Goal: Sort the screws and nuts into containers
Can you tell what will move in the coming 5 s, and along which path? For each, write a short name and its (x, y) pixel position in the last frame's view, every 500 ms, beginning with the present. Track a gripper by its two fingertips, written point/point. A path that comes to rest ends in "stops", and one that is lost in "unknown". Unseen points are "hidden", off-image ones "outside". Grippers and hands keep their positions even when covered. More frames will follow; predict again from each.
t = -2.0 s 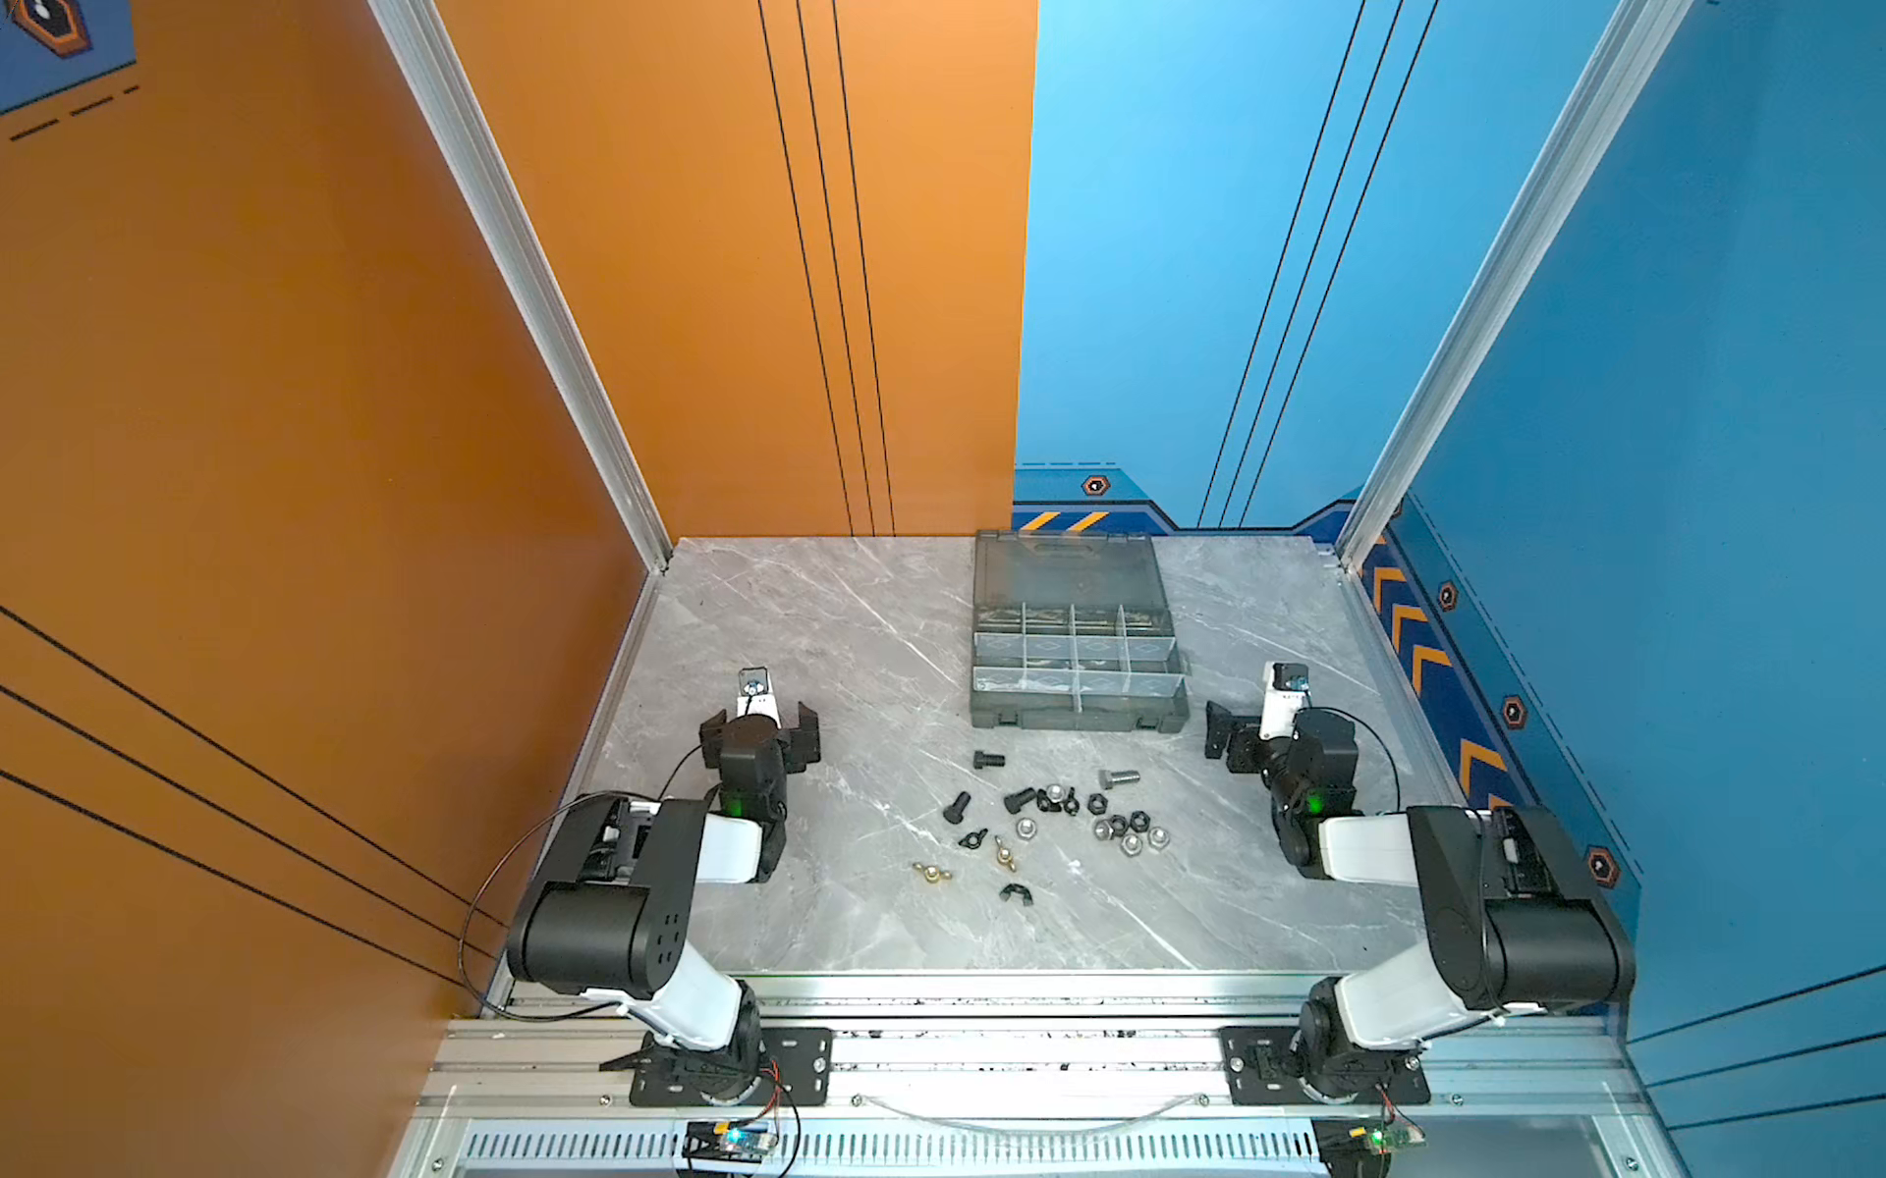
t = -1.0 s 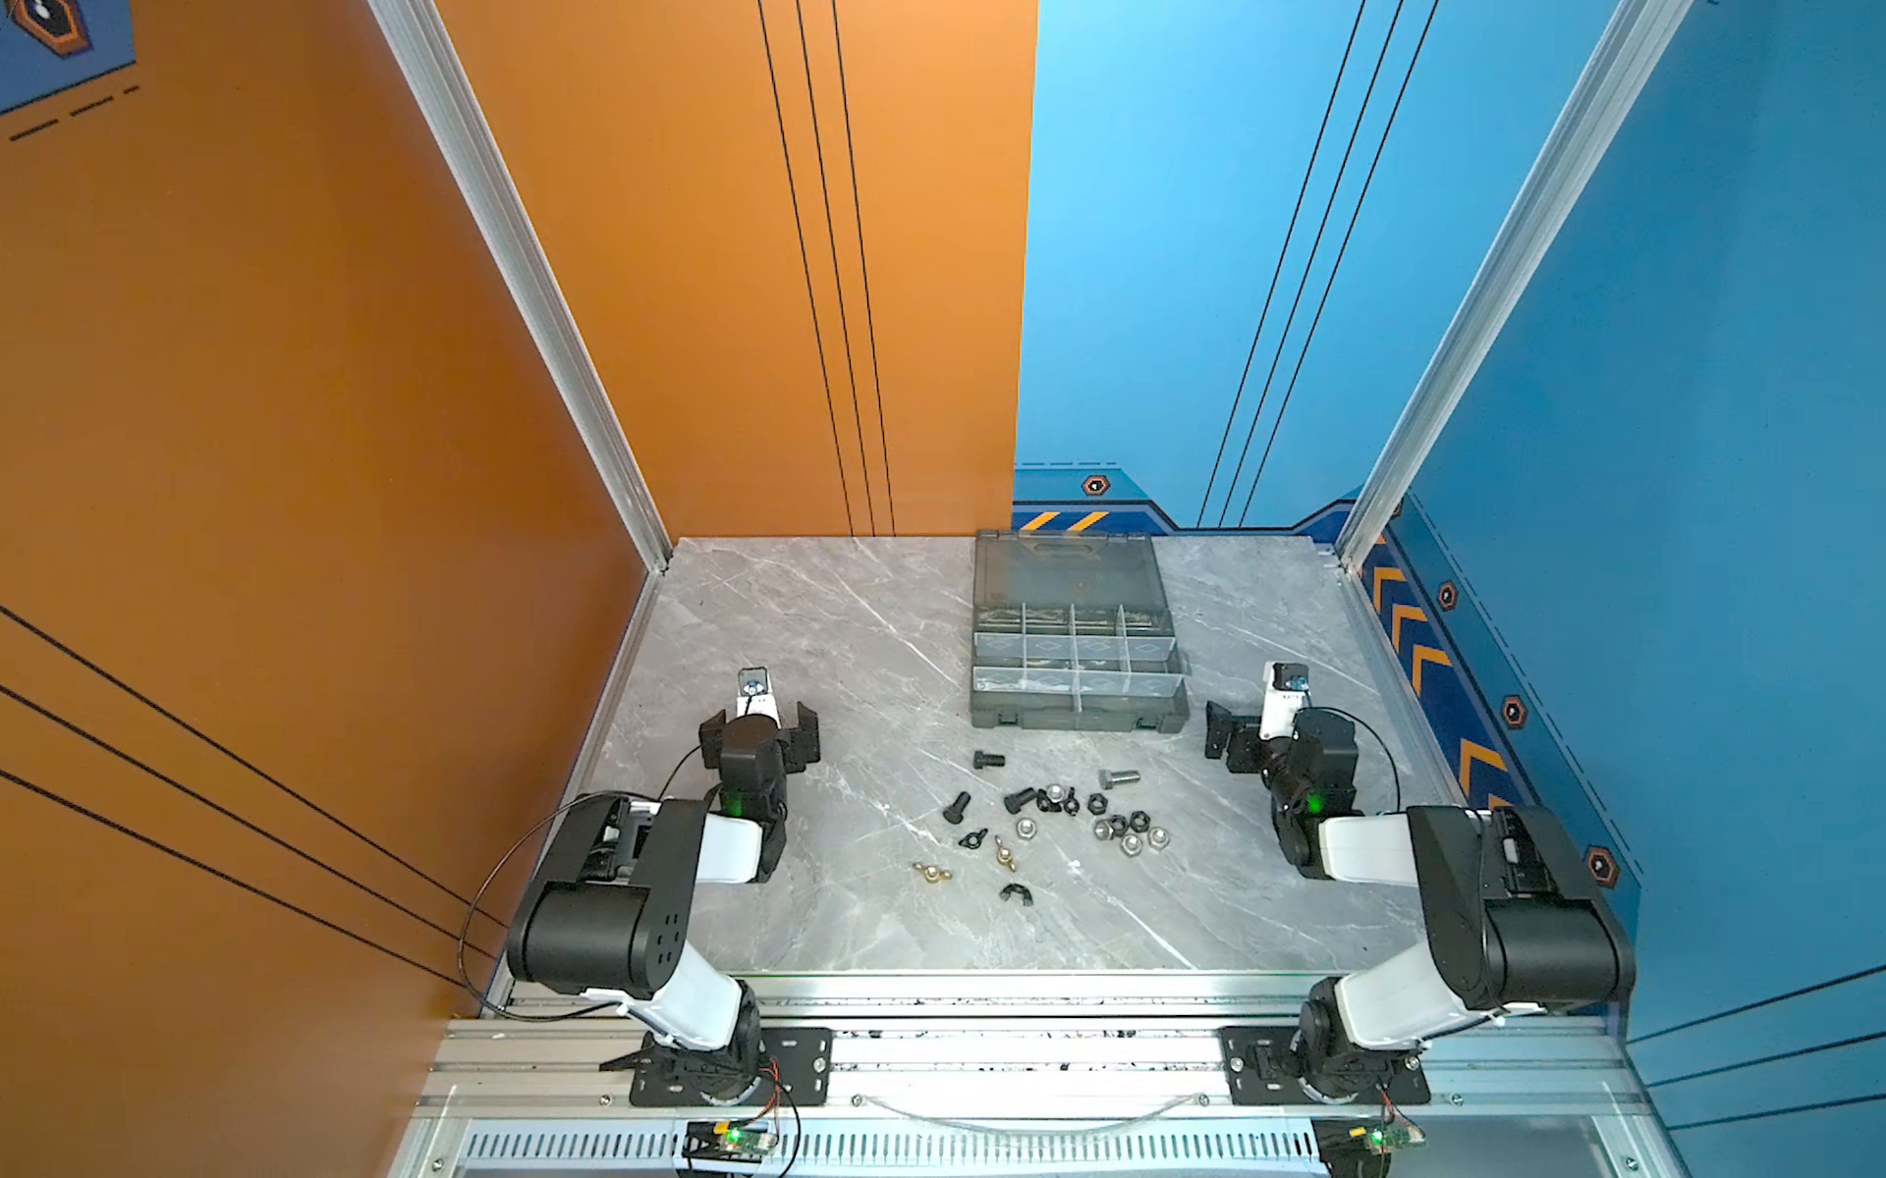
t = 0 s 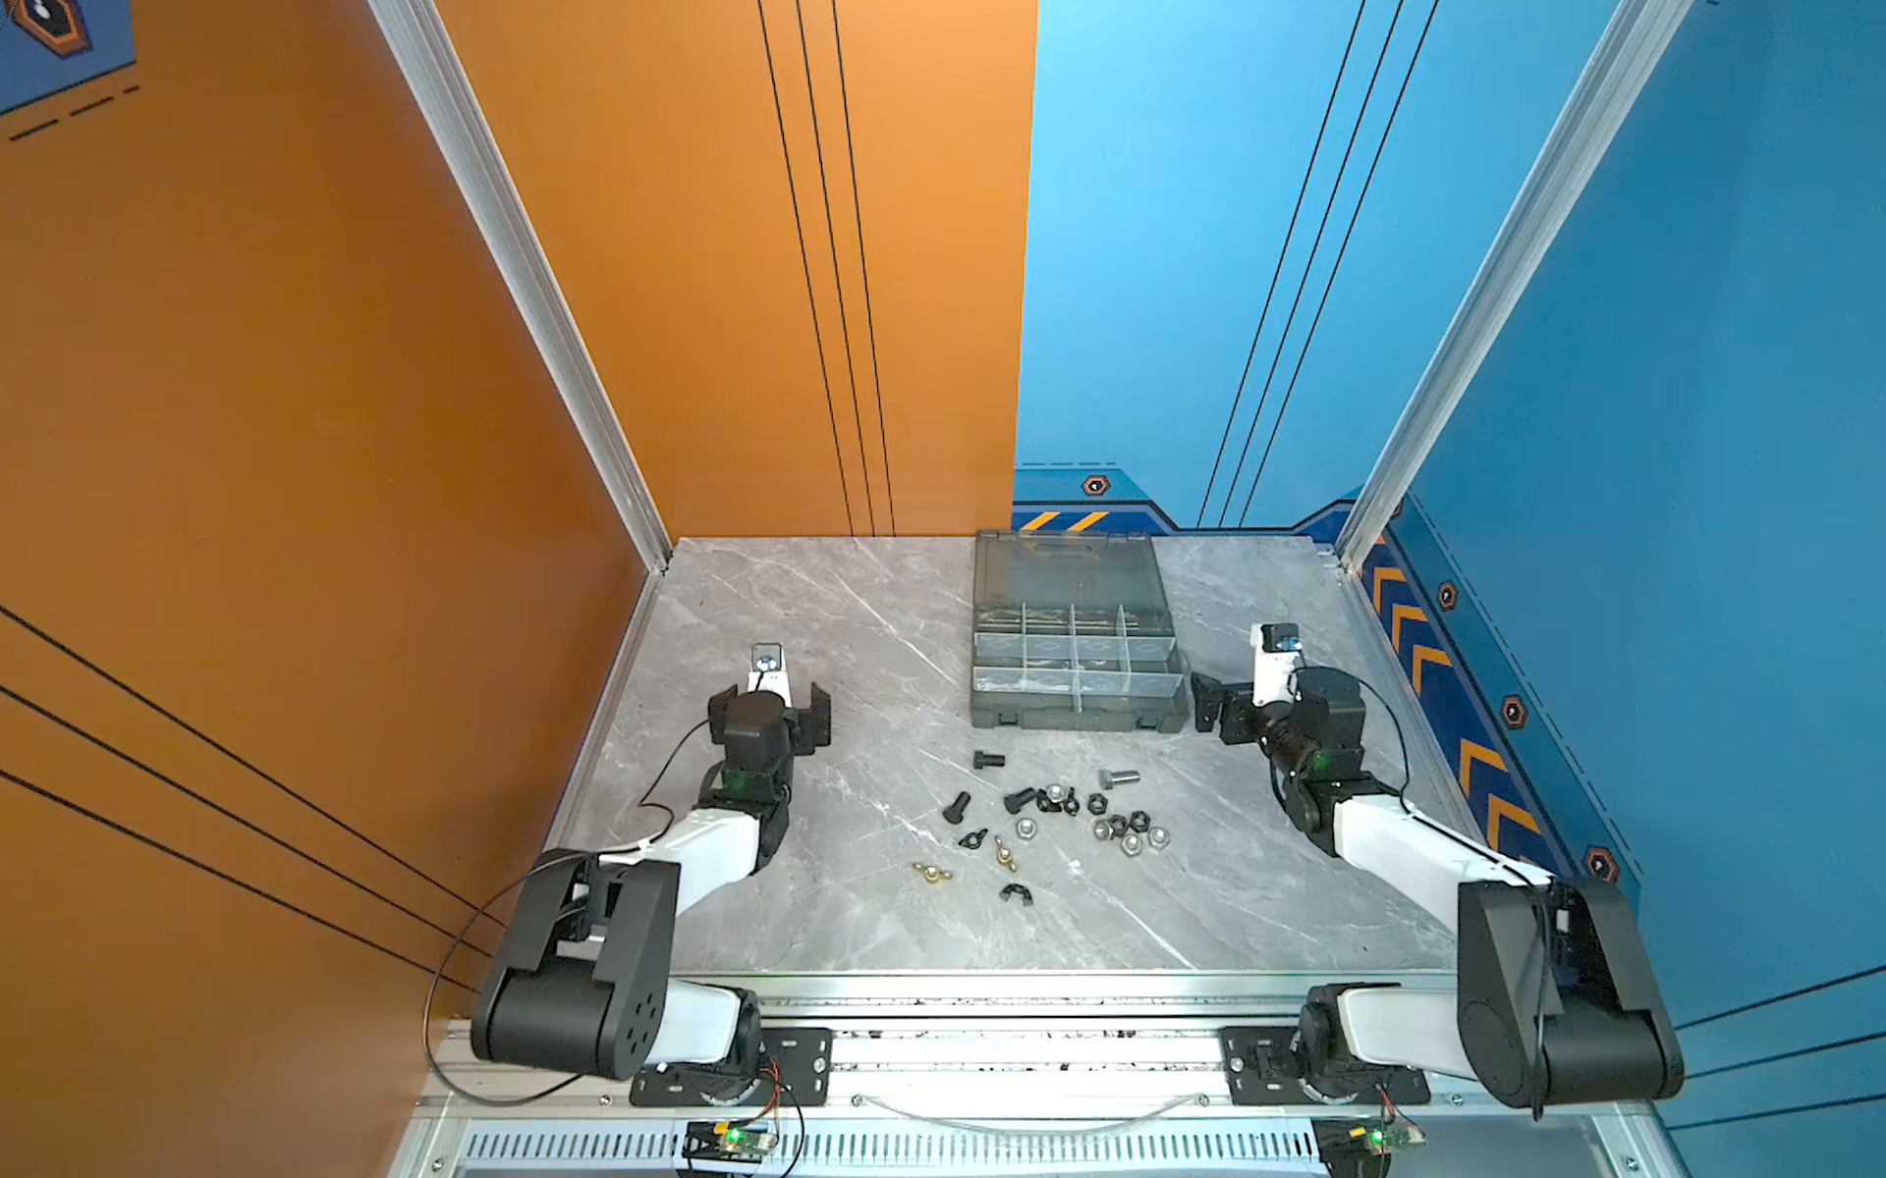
robot's left gripper: (739, 690)/(813, 688) (782, 696)/(853, 689) (789, 722)/(857, 707) (780, 740)/(847, 718) stops
robot's right gripper: (1193, 678)/(1261, 672) (1064, 744)/(1109, 702) (953, 851)/(970, 790) (944, 891)/(953, 839) (946, 895)/(951, 856) (940, 886)/(945, 854) (941, 889)/(946, 861) (940, 888)/(944, 864) (941, 886)/(945, 867) stops

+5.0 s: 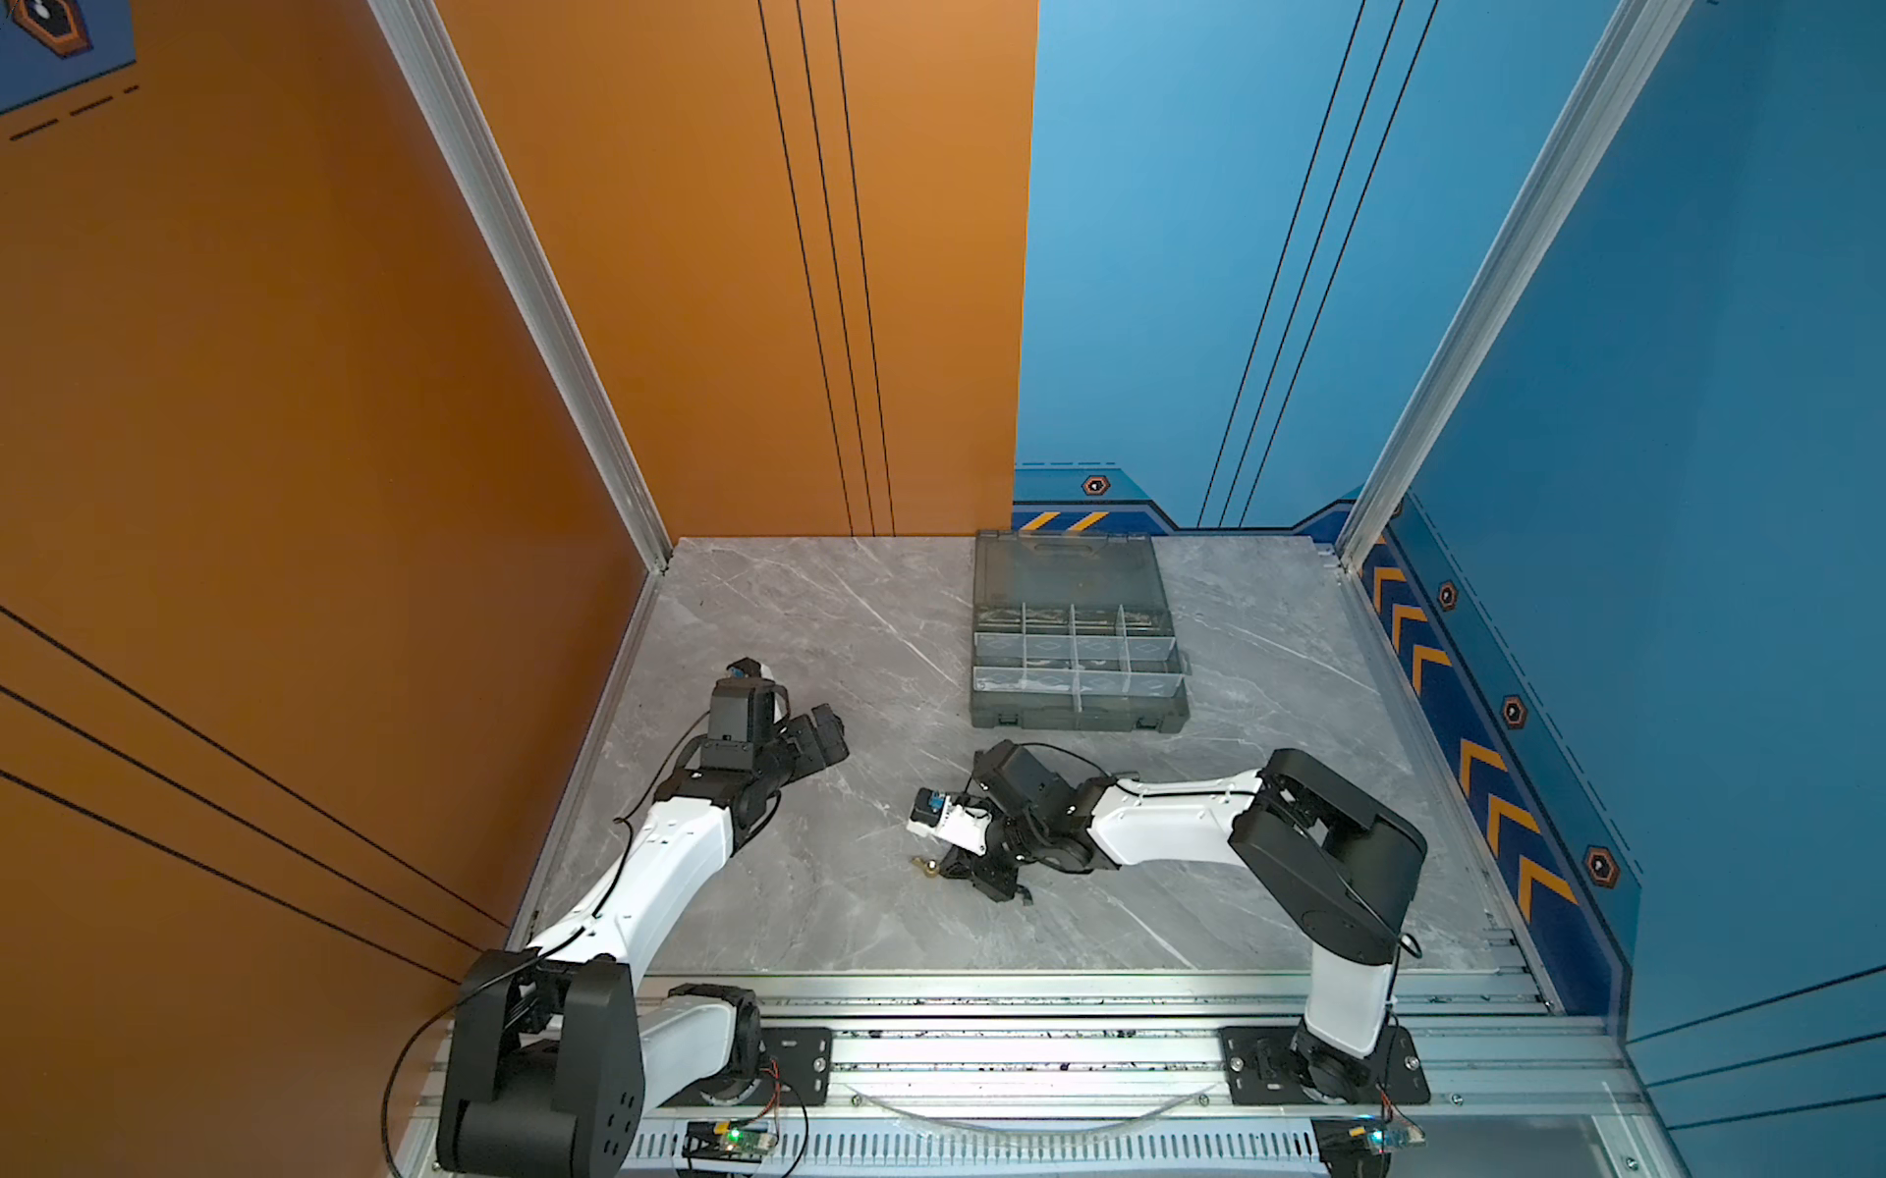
brass wing nut: (928, 866) (922, 783) (981, 607) (989, 630) hidden hidden hidden hidden hidden hidden hidden
robot's left gripper: (775, 752)/(839, 724) (772, 747)/(836, 720) (779, 745)/(842, 718) (803, 743)/(861, 715) (829, 744)/(888, 719) (839, 733)/(897, 709) stops
robot's right gripper: (944, 872)/(945, 869) (933, 790)/(934, 787) (990, 621)/(991, 619) (1001, 646)/(1003, 645) (1008, 657)/(1011, 655) (1006, 661)/(1025, 649) (999, 754)/(1019, 735) (992, 824)/(1015, 807) (995, 835)/(1015, 823) (994, 834)/(1007, 826) (989, 839)/(1001, 832)

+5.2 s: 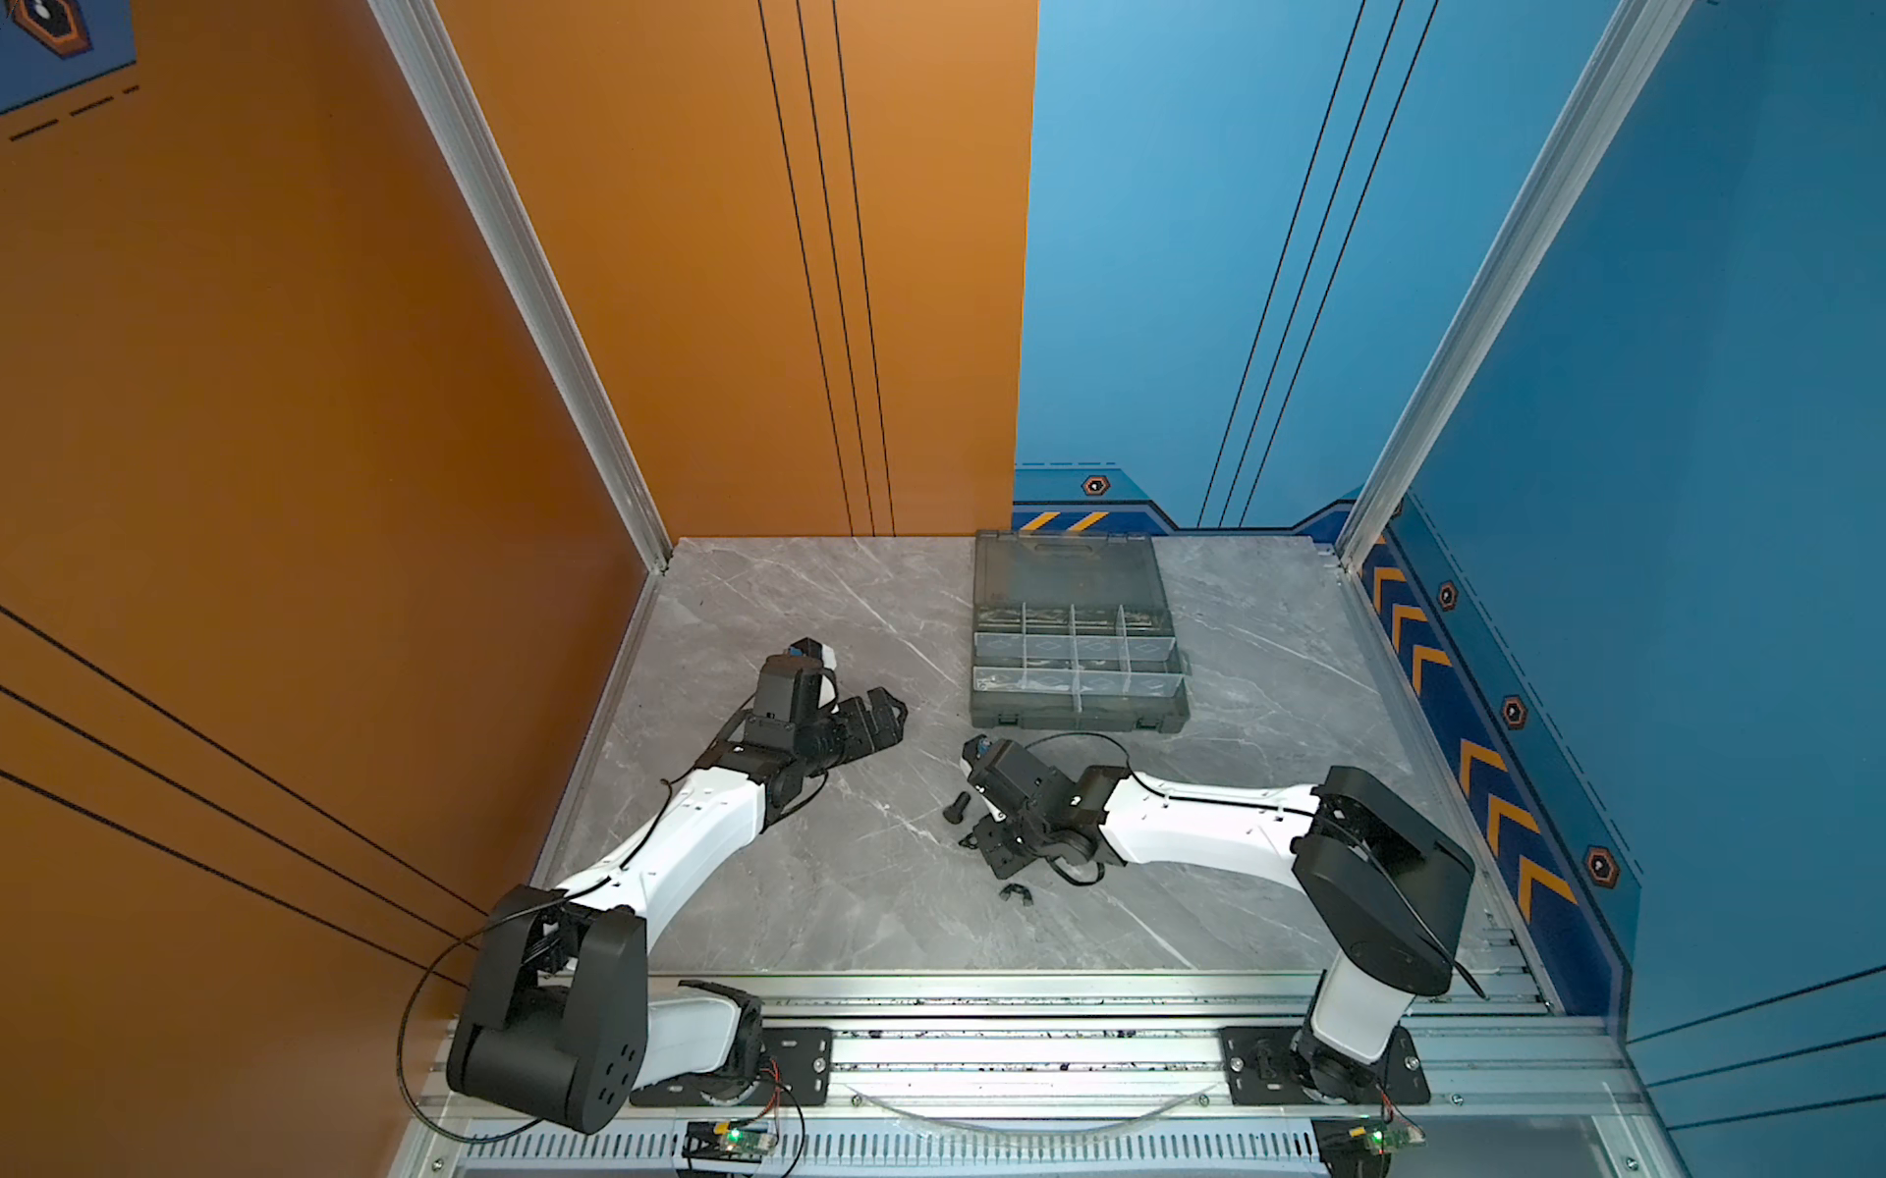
robot's left gripper: (846, 733)/(906, 710) (846, 735)/(905, 712) (846, 736)/(905, 712) (845, 738)/(904, 715) (845, 742)/(904, 719) (857, 737)/(913, 712) (876, 744)/(928, 718) (892, 738)/(940, 710) stops
robot's right gripper: (987, 842)/(998, 835) (986, 849)/(998, 841) (989, 848)/(996, 844) (992, 846)/(993, 845) (991, 760)/(992, 760) (987, 661)/(988, 661) (990, 644)/(991, 644) (997, 631)/(998, 630) (998, 634)/(1003, 632) (1000, 647)/(1017, 639) (1005, 737)/(1021, 716)

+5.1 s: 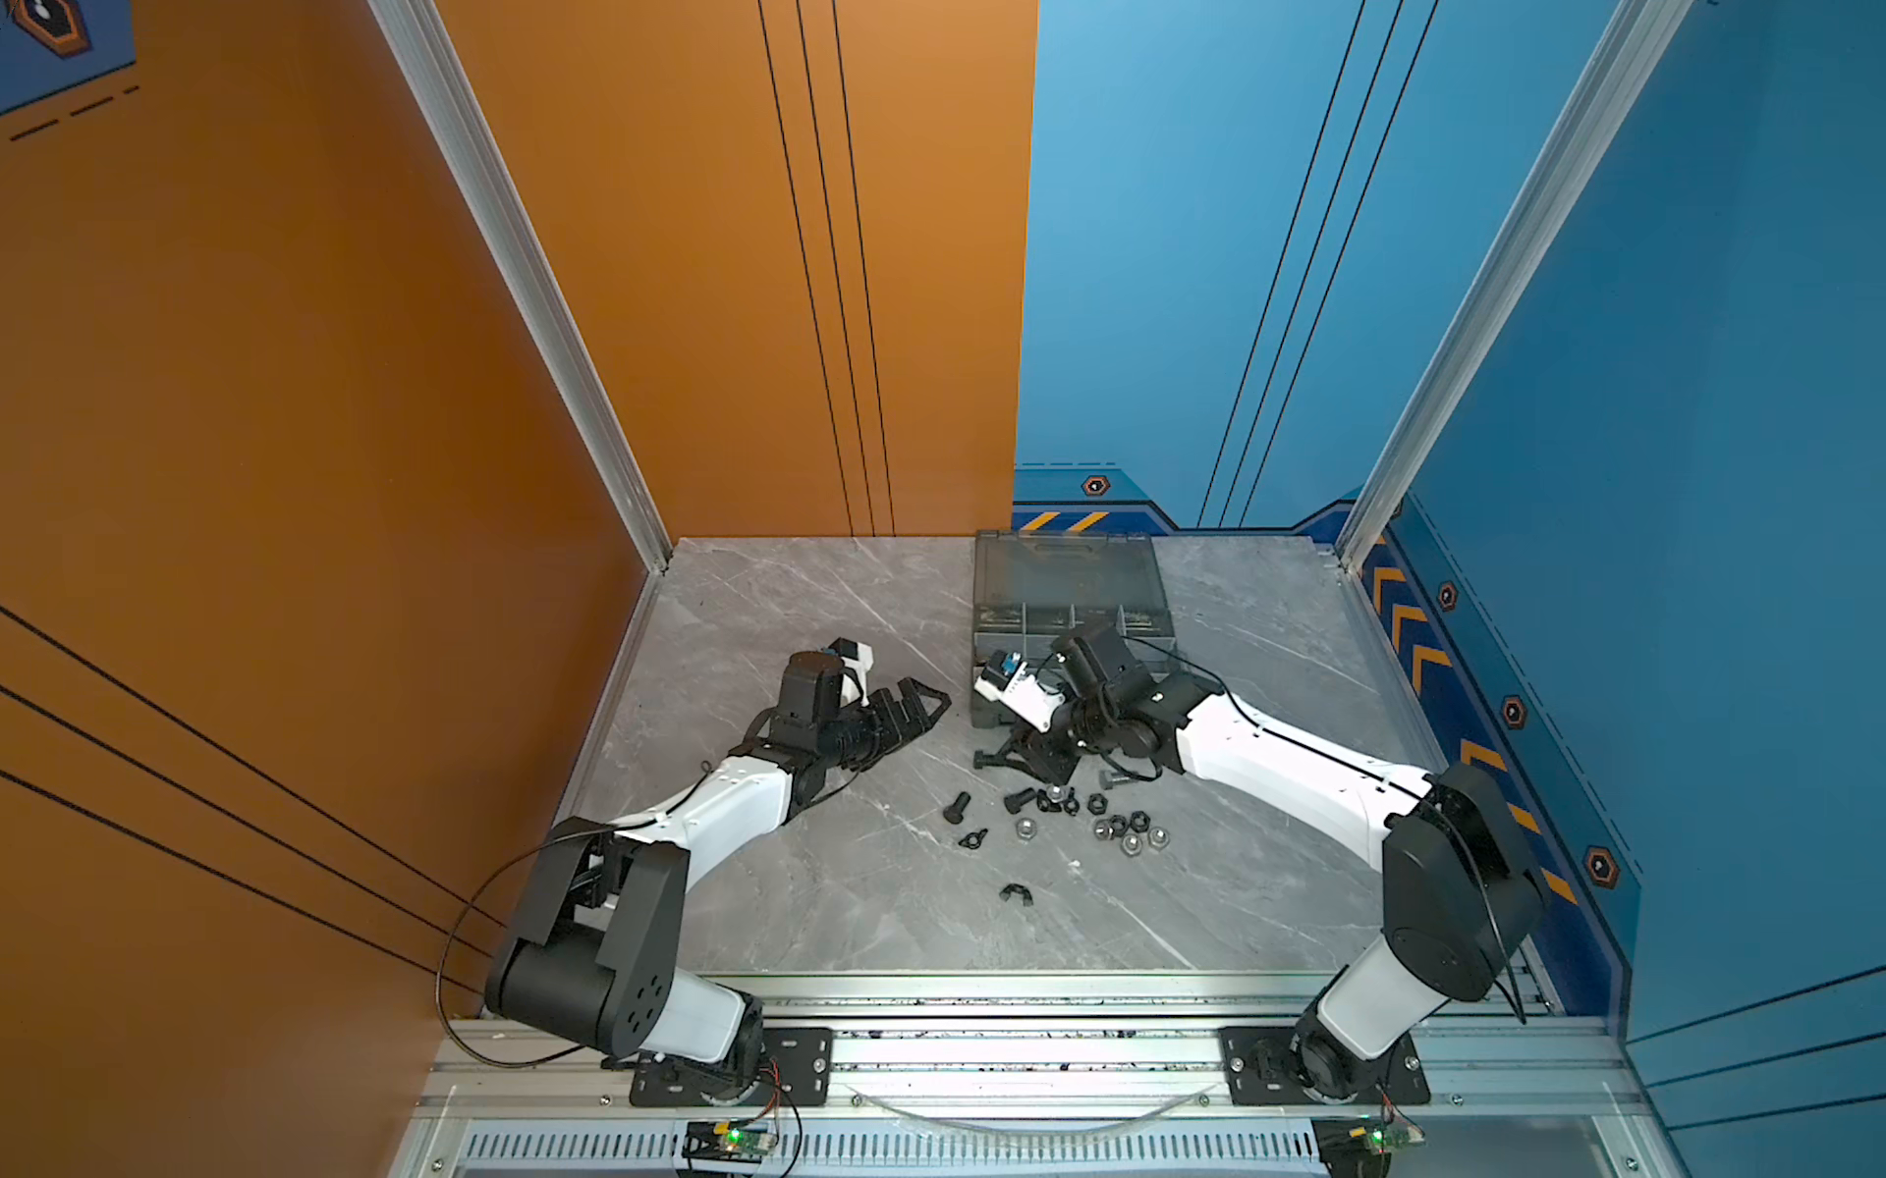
black wing nut: (972, 839) (972, 839) (972, 839) (969, 839) (965, 839) (964, 839) (964, 837) (970, 822) (989, 773) (1032, 664) (1056, 644)
robot's left gripper: (904, 730)/(949, 700) (877, 736)/(919, 703) (871, 737)/(913, 704) (869, 740)/(910, 706) (869, 741)/(910, 707) (869, 743)/(910, 708) (869, 746)/(910, 711) (868, 747)/(909, 712) (867, 746)/(908, 711) (883, 738)/(923, 704) (893, 739)/(933, 706)
robot's right gripper: (1001, 756)/(1015, 733) (989, 824)/(998, 797) (980, 843)/(988, 817) (982, 853)/(988, 829) (978, 853)/(984, 829) (973, 847)/(978, 830) (975, 842)/(976, 835) (974, 839)/(975, 837) (991, 771)/(992, 770) (1031, 660)/(1032, 659) (1063, 649)/(1065, 648)

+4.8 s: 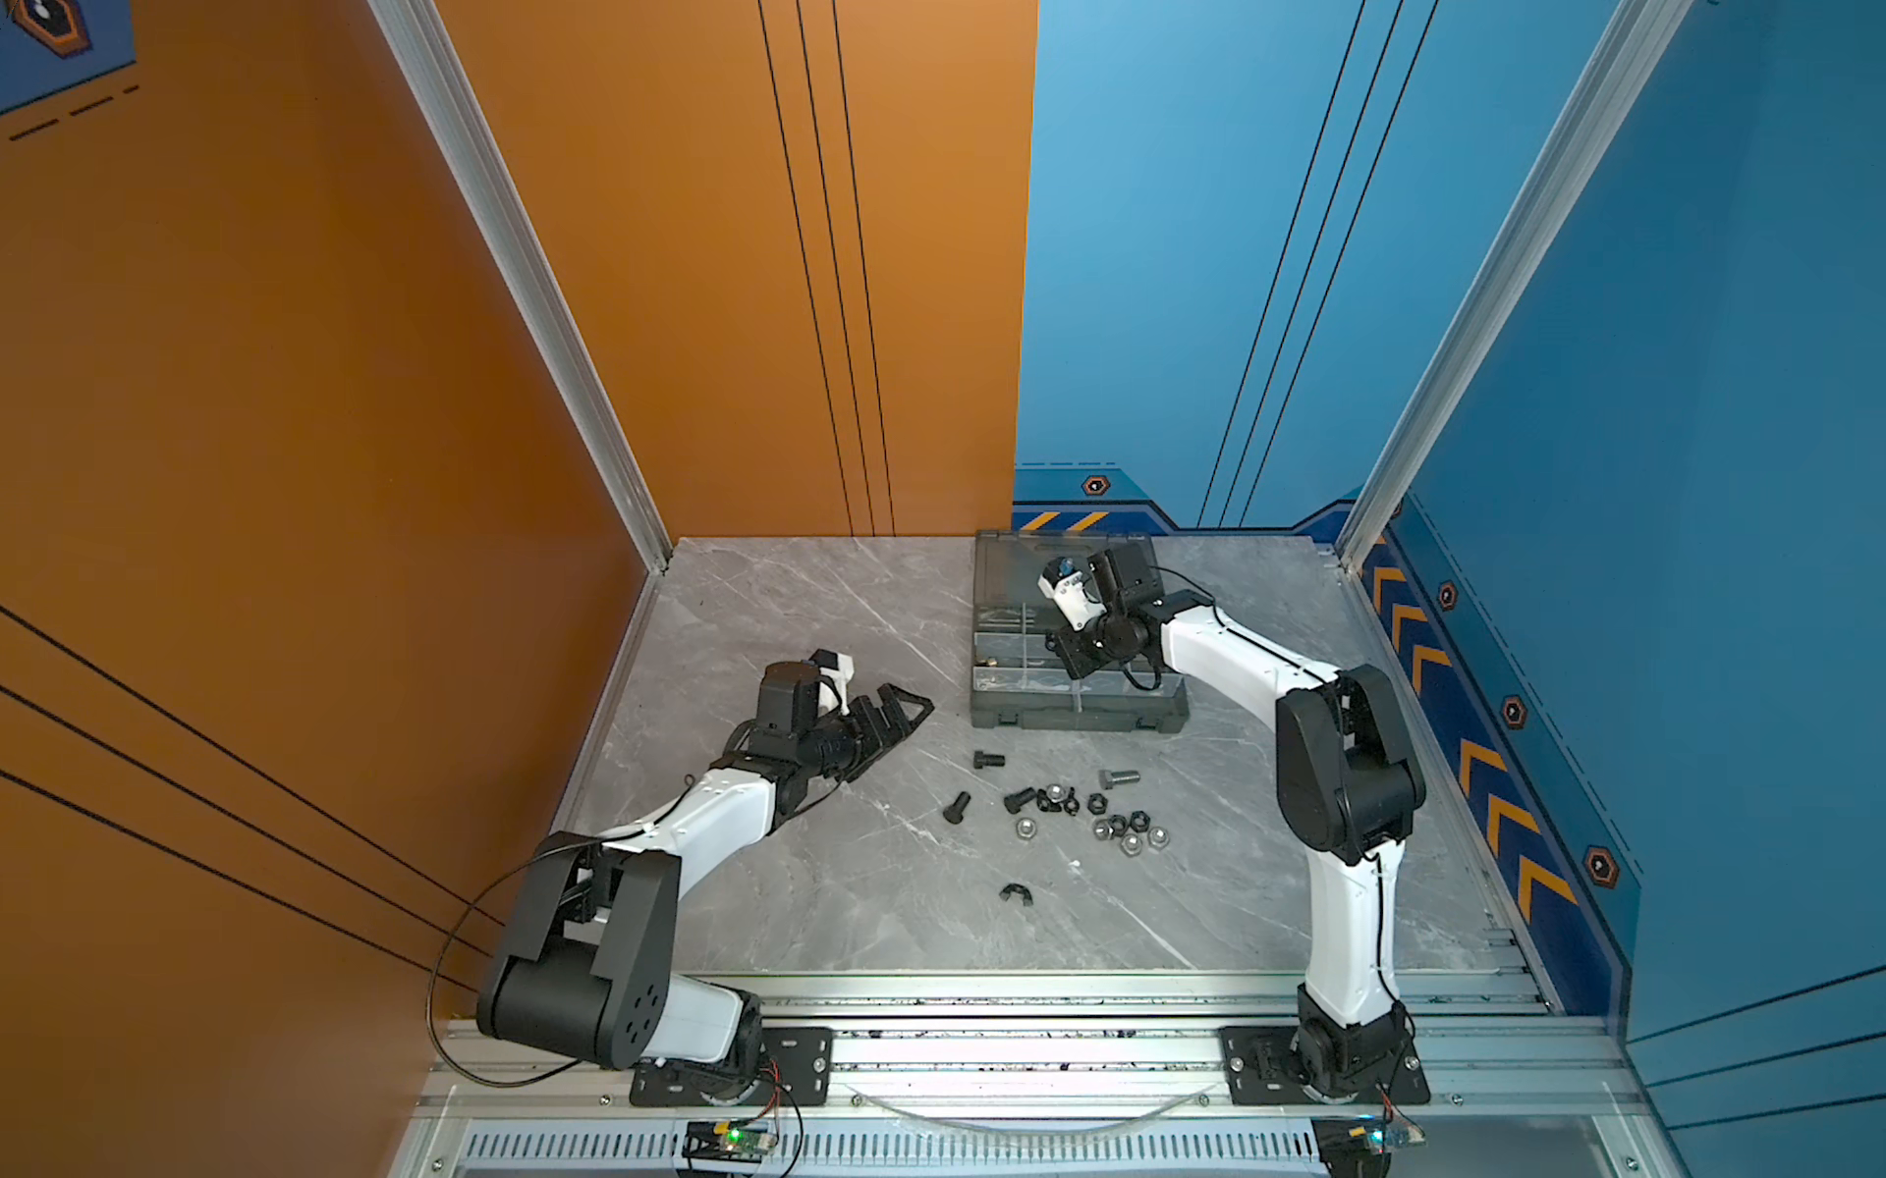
black wing nut: (1017, 892) (1017, 892) (1017, 892) (1017, 892) (1017, 892) (1017, 892) (1017, 892) (1017, 892) (1015, 891) (1011, 890) (1043, 779)
robot's right gripper: (1058, 649)/(1059, 648) (1064, 656)/(1065, 655) (1055, 663)/(1071, 652) (1041, 764)/(1053, 743) (1030, 852)/(1039, 825) (1020, 877)/(1027, 852) (1015, 895)/(1021, 871) (1014, 900)/(1019, 880) (1012, 899)/(1016, 885) (1010, 887)/(1012, 882) (1025, 800)/(1027, 796)

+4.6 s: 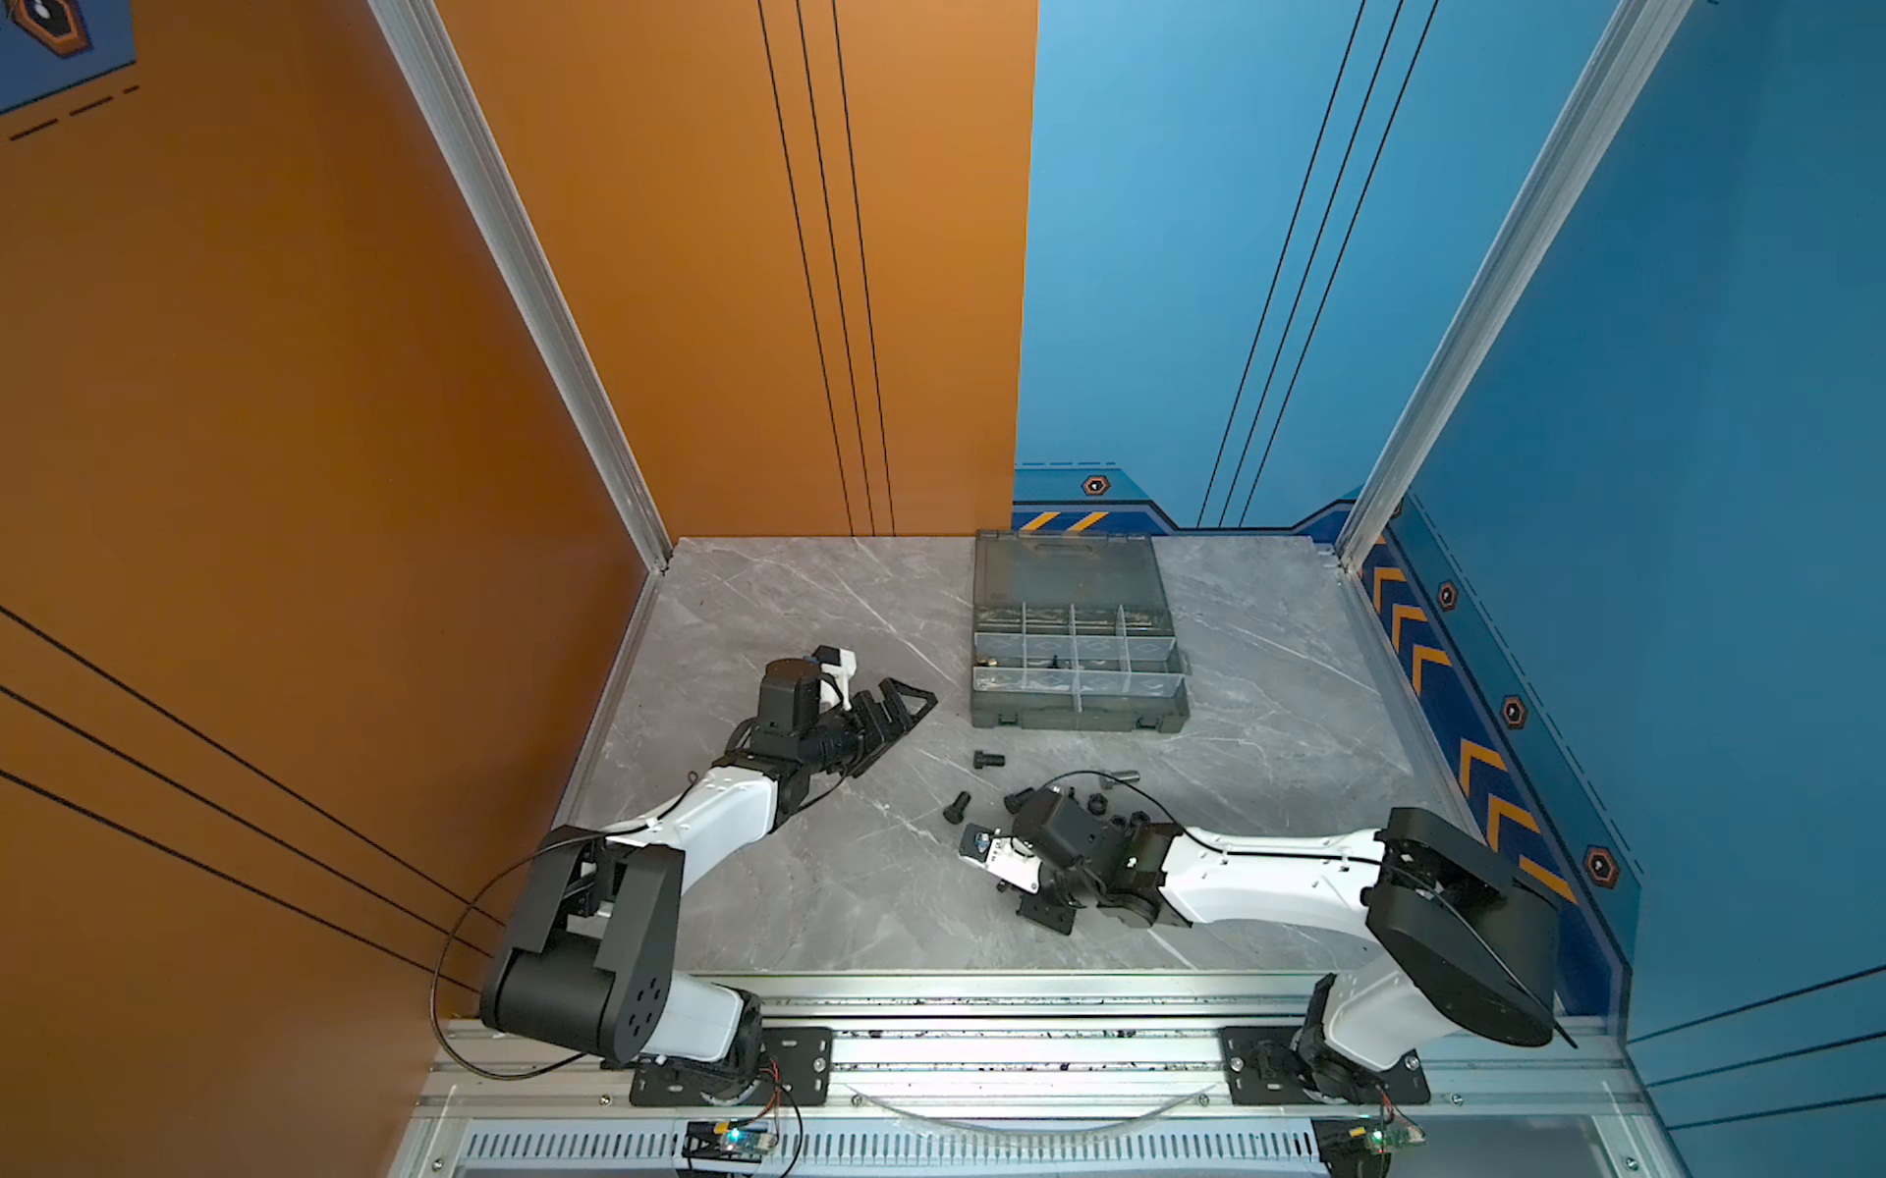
black wing nut: (1011, 889) (1048, 762) (1073, 659) (1061, 634) (1042, 648) (1038, 656) stops
robot's left gripper: (896, 734)/(934, 699) (897, 734)/(934, 699) (902, 731)/(938, 697) (905, 728)/(941, 694) (905, 731)/(942, 696) (905, 731)/(942, 696) (906, 731)/(942, 696) (912, 734)/(949, 699) (922, 748)/(961, 715) (931, 754)/(971, 724) (938, 762)/(979, 733)
robot's right gripper: (1011, 883)/(1012, 878) (1036, 779)/(1038, 775) (1080, 649)/(1083, 647) (1064, 627)/(1067, 626) (1043, 649)/(1046, 647) (1038, 647)/(1051, 641) (1050, 662)/(1068, 655) (1041, 728)/(1063, 716) (1042, 806)/(1065, 793) stops

